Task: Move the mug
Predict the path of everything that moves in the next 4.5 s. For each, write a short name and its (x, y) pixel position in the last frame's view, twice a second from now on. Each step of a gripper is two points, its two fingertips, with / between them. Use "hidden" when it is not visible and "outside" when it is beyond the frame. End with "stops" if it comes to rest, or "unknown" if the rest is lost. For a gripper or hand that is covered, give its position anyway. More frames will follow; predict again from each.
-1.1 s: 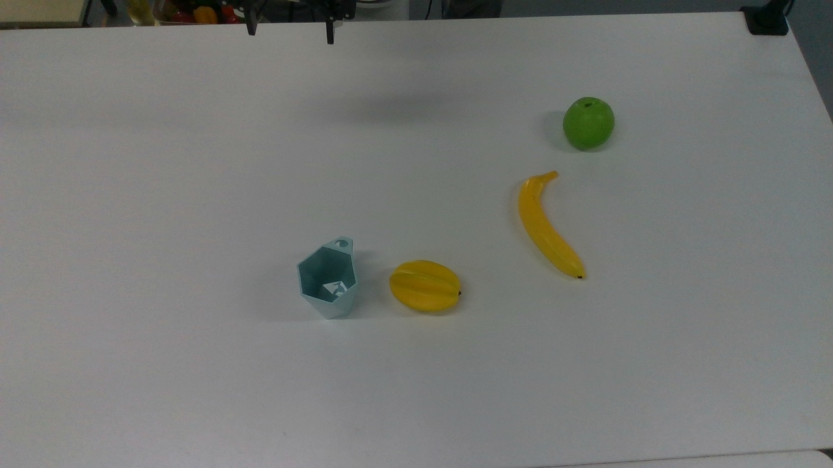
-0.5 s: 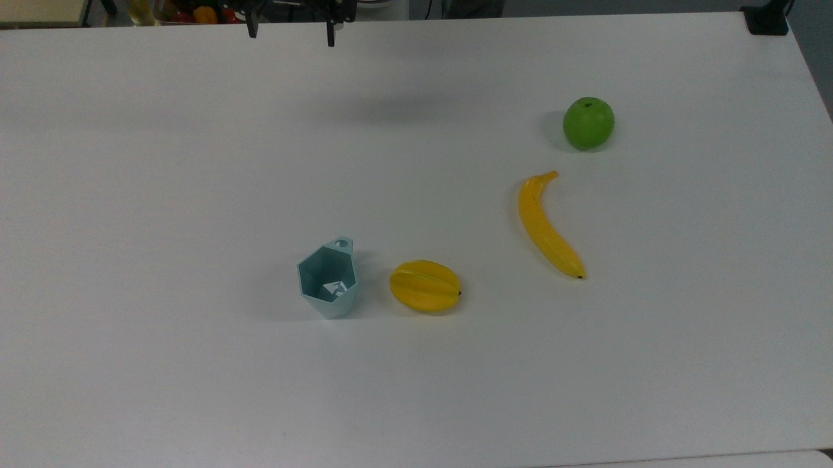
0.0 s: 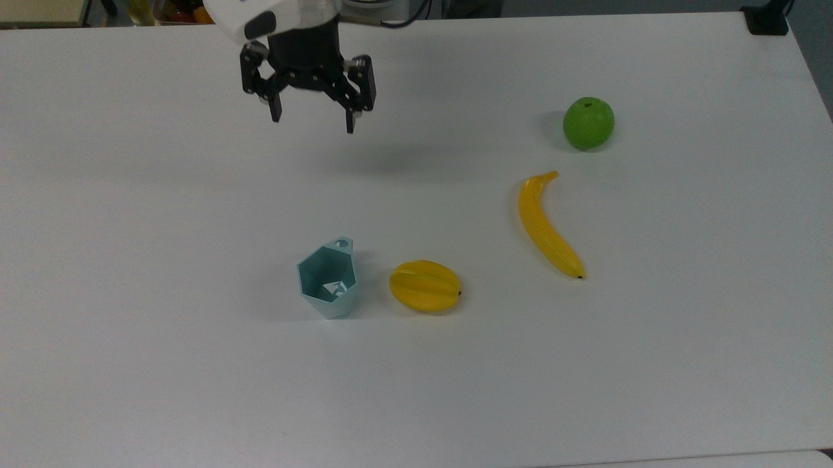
teal hexagonal mug: (329, 279) (329, 279) (330, 280) (329, 280) (325, 260) (334, 211) (351, 163) (340, 147) stops
gripper: (280, 118)/(347, 128) (322, 211)/(382, 224) (328, 245)/(367, 253) (338, 260)/(360, 265) (335, 249)/(351, 252) (334, 155)/(349, 158) (358, 131)/(372, 133) (349, 130)/(384, 136) (334, 108)/(387, 119) (308, 74)/(371, 84)

